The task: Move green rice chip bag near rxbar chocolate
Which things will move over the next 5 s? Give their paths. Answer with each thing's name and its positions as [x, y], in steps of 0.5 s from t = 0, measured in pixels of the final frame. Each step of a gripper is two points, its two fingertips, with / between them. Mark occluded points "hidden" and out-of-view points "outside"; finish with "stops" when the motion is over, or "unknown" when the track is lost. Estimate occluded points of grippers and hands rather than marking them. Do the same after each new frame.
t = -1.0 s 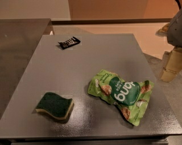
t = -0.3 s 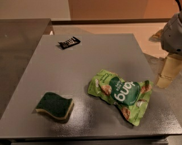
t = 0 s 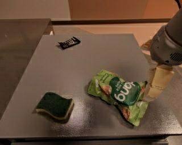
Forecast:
green rice chip bag: [122, 94] [122, 94] [122, 94] [119, 92] [117, 90] [112, 85] [104, 71] [98, 57] [96, 48] [92, 42] [88, 40]
robot gripper with tan fingers: [149, 100]/[141, 48] [136, 110]/[130, 59] [125, 116]/[124, 67] [122, 109]/[122, 73] [118, 102]/[121, 79] [113, 92]/[116, 79] [104, 77]/[107, 65] [97, 63]/[101, 53] [95, 52]/[98, 44] [91, 47]/[94, 39] [87, 44]/[90, 36]

